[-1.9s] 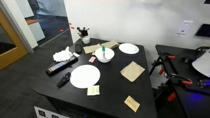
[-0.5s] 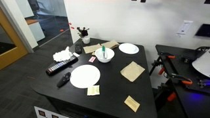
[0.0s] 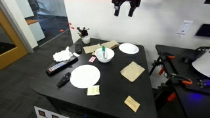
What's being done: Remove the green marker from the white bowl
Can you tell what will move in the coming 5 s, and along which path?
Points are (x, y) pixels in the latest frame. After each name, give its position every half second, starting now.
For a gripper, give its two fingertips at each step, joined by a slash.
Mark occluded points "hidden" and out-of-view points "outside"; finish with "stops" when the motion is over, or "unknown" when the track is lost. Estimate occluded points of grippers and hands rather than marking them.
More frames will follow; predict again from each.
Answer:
gripper: (129, 17)/(116, 16) (123, 28)/(110, 30) (120, 33)/(108, 35) (119, 35)/(107, 37) (116, 41)/(104, 44) (112, 46)/(103, 48) (110, 49)/(103, 50) (109, 50)/(102, 52) (107, 52)/(100, 53) (106, 52)/(100, 54) (104, 53)/(102, 54)

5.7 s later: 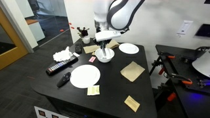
green marker: (103, 49) (107, 39) (118, 32) (126, 30) (128, 33) (128, 33) (128, 36) (127, 40) (126, 46) (125, 49) (124, 51)
gripper: (104, 48)/(101, 48) (107, 38)/(104, 39) (118, 30)/(115, 31) (126, 30)/(124, 32) (128, 33)/(128, 35) (128, 34)/(128, 35) (127, 35)/(127, 37) (126, 40)/(127, 42) (126, 46)/(126, 48) (125, 49)/(126, 50) (124, 51)/(124, 53)

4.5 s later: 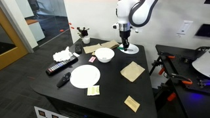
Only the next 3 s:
green marker: (125, 49) (124, 51) (123, 53) (122, 55) stops
gripper: (125, 49)/(125, 51) (123, 51)/(124, 53) (122, 51)/(123, 54) (121, 47)/(123, 52) (122, 39)/(124, 45) (128, 30)/(131, 35) (132, 23)/(136, 28)

